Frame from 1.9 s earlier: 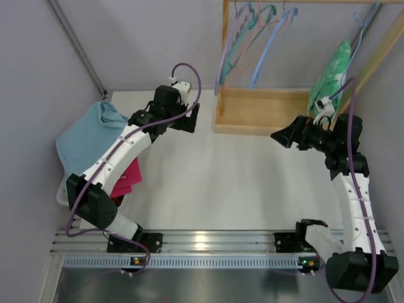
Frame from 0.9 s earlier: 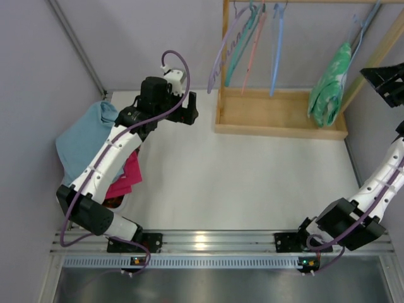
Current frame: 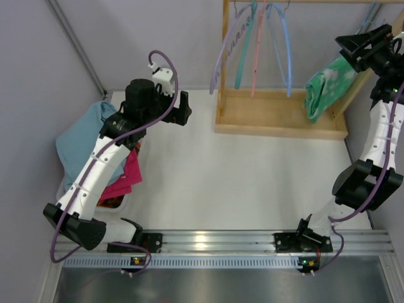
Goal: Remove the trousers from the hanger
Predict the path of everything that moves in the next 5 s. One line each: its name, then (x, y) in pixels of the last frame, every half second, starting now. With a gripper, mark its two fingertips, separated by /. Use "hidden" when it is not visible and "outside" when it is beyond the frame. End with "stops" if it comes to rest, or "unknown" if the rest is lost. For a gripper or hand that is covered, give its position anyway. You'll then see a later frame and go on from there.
green tie-dye trousers: (330, 85) (328, 91) (327, 87) (322, 96) (307, 123) (305, 136) (299, 139) (300, 135) (299, 137) (295, 126) (287, 129)
thin light-blue wire hanger: (346, 49) (350, 53) (349, 51) (344, 58) (330, 85) (323, 101) (319, 105) (319, 106) (318, 107) (317, 107) (309, 117)
robot's left gripper: (167, 103)/(190, 111) (168, 103)/(190, 112) (168, 104)/(190, 113) (167, 108)/(189, 118) (190, 121)/(206, 139) (250, 140)/(264, 163) (280, 149)/(297, 170) (280, 142)/(298, 161) (280, 140)/(298, 159) (280, 136)/(281, 137) (270, 125)/(273, 127)
robot's right gripper: (338, 38)/(340, 50) (338, 40)/(338, 42) (340, 27)/(340, 27) (335, 37)/(335, 37) (320, 74)/(320, 74) (313, 90)/(313, 90) (309, 94)/(309, 94) (308, 95)/(308, 95) (307, 96)/(307, 96) (307, 96)/(307, 96) (300, 106)/(300, 106)

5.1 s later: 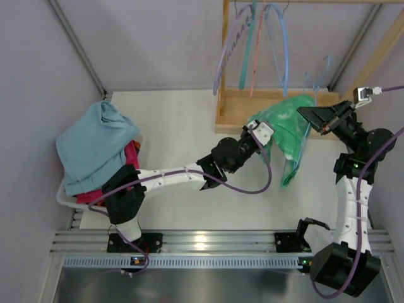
green tie-dye trousers: (285, 130) (275, 126) (273, 116) (263, 114) (244, 134) (222, 144) (176, 130) (105, 119) (56, 159) (55, 162) (89, 145)
thin light-blue wire hanger: (308, 119) (300, 120) (292, 134) (286, 144) (292, 133) (297, 122) (298, 120) (297, 117) (295, 116) (295, 114) (299, 107)
thin pink hanger: (257, 48) (257, 48) (245, 45) (243, 45) (247, 45) (252, 46) (252, 46) (253, 46) stops
robot's left gripper: (269, 122)/(271, 124) (264, 106)/(267, 108) (263, 80)/(266, 82) (255, 70)/(258, 72) (239, 107)/(241, 109) (213, 111)/(216, 113) (159, 98)/(162, 99) (59, 91)/(62, 89) outside (19, 137)/(22, 135) (81, 111)/(84, 110)
robot's right gripper: (299, 107)/(299, 107) (295, 117)/(295, 117) (288, 134)/(288, 134) (282, 148)/(282, 148) (289, 135)/(289, 135) (293, 125)/(293, 125) (295, 122)/(295, 122) (292, 119)/(292, 119) (289, 118)/(289, 118) (290, 117)/(290, 117) (293, 110)/(293, 110)

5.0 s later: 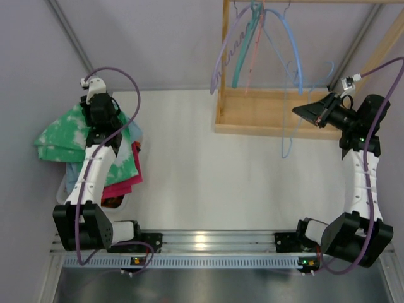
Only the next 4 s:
thin light-blue wire hanger: (299, 107) (306, 95) (319, 65) (330, 40) (342, 32) (352, 41) (331, 42) (335, 40) (338, 39)
lavender plastic hanger: (228, 45) (225, 45) (227, 45) (231, 45) (232, 45) (237, 45) stops
robot's left gripper: (84, 112)/(86, 111) (86, 120)/(110, 114) (88, 101)/(118, 99) (98, 100)/(127, 100) (96, 105)/(125, 105) (108, 105)/(135, 108) (133, 95)/(157, 99) (174, 100)/(196, 109) (181, 115)/(201, 125)
robot's right gripper: (293, 109)/(293, 109) (299, 99)/(299, 99) (308, 78)/(308, 78) (321, 49)/(321, 49) (331, 41)/(331, 41) (326, 48)/(333, 56) (338, 56)/(352, 65) (321, 98)/(338, 102) (288, 136)/(305, 132)

